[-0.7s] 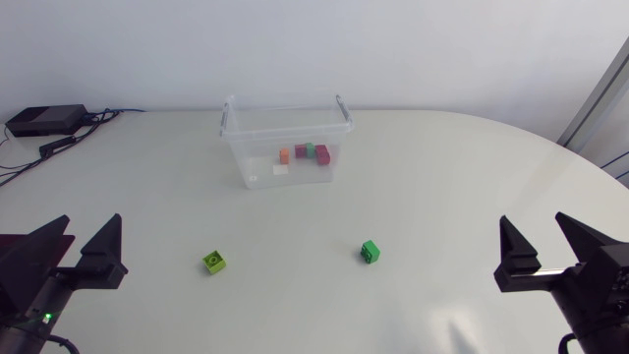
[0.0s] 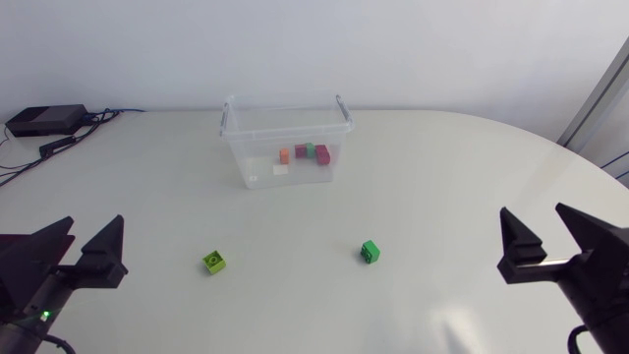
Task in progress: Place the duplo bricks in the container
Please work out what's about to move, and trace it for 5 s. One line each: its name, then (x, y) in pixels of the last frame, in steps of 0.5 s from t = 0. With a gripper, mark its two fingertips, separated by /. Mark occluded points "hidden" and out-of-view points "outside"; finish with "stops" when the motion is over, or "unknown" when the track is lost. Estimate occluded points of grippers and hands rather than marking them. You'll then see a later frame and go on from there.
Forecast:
lime green duplo brick: (214, 263) (214, 263) (214, 263) (215, 262) (217, 259) (219, 256) (227, 214) (239, 136) (262, 143) (282, 165) (282, 165)
dark green duplo brick: (370, 252) (370, 252) (370, 252) (370, 252) (370, 252) (370, 253) (372, 252) (373, 211) (360, 162) (343, 123) (322, 114)
robot's left gripper: (77, 222)/(130, 222) (125, 178)/(172, 180) (171, 214)/(208, 229) (189, 239)/(217, 264) (202, 257)/(218, 277) (214, 265)/(221, 274) (221, 219)/(229, 228) (233, 135)/(244, 140) (239, 116)/(259, 122) (199, 66)/(239, 75) (160, 114)/(206, 127)
robot's right gripper: (494, 213)/(552, 209) (463, 181)/(514, 176) (415, 197)/(459, 189) (371, 224)/(407, 212) (361, 246)/(395, 231) (358, 254)/(383, 240) (365, 257)/(377, 249) (366, 221)/(375, 216) (356, 174)/(365, 170) (332, 125)/(342, 122) (312, 103)/(320, 100)

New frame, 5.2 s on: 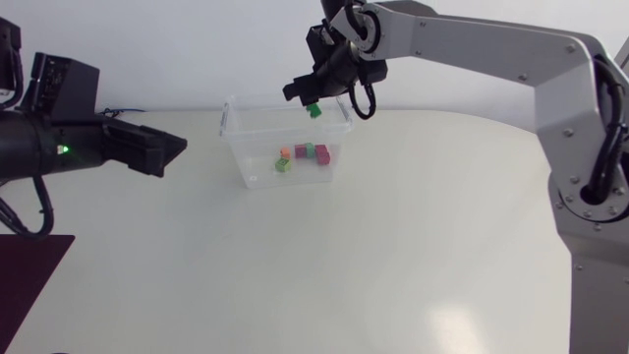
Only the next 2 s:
dark green duplo brick: (313, 110) (304, 163) (296, 163) stops
robot's left gripper: (144, 137)/(191, 151) (99, 156)/(154, 169) (85, 185)/(142, 196) (77, 197)/(136, 208) (76, 208)/(134, 216)
robot's right gripper: (302, 105)/(318, 100) (326, 98)/(363, 88) (426, 112)/(476, 98) (498, 159)/(561, 147) (500, 194)/(562, 187)

